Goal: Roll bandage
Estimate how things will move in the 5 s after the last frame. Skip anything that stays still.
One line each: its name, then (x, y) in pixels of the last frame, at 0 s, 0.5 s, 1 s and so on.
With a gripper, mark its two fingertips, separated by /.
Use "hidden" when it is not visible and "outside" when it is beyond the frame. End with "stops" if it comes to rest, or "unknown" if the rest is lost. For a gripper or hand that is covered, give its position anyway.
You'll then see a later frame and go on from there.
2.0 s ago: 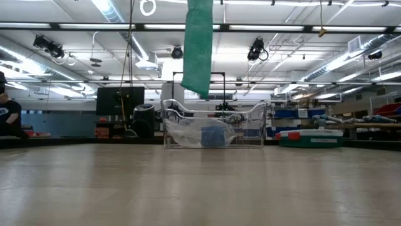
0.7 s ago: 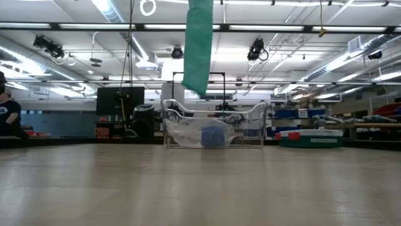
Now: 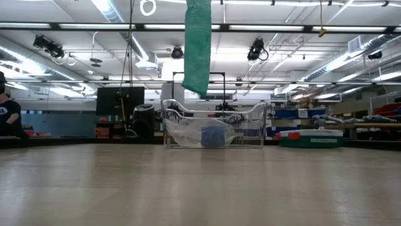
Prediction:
green bandage: (197, 46) (200, 44) (202, 45) (193, 37) (223, 22) (208, 13) (217, 19) (224, 20) (229, 20) (235, 23) (242, 27)

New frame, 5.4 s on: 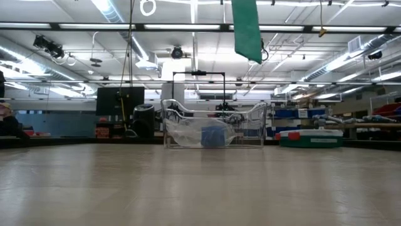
green bandage: (247, 30) (229, 33) (214, 36) (219, 33) (214, 36) (202, 33) (204, 32) (201, 31) (201, 27) (208, 24) hidden

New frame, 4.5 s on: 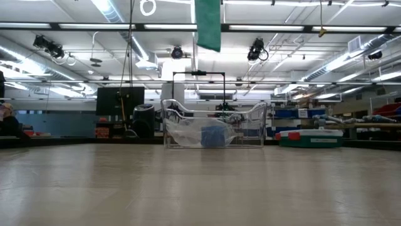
green bandage: (208, 24) hidden hidden hidden (202, 28) (194, 28) (194, 34) (207, 29) (208, 34) (216, 35) (213, 34)
black robot gripper: outside outside outside outside outside outside (224, 4)/(227, 4) outside (253, 3)/(256, 3) outside outside

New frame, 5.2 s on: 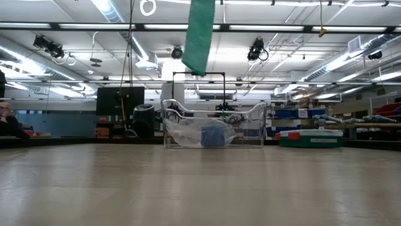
green bandage: (199, 36) (209, 36) (222, 33) (228, 26) (233, 18) (229, 16) (222, 16) (203, 4) (213, 13) (212, 7) (208, 9)

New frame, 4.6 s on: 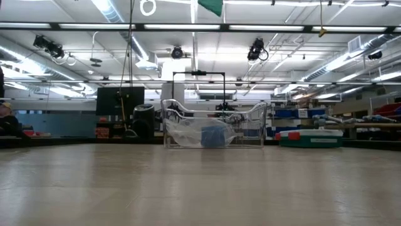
green bandage: (212, 6) (207, 10) (202, 13) (197, 16) (190, 9) hidden hidden hidden (231, 37) (254, 40) (232, 37)

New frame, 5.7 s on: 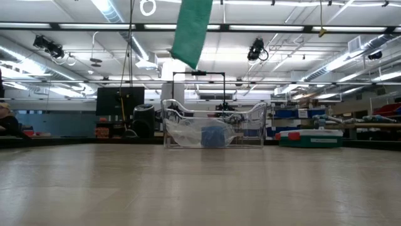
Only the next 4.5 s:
green bandage: (192, 32) (207, 28) (214, 24) (228, 16) (226, 14) (225, 12) hidden (192, 8) (212, 19) (224, 18)

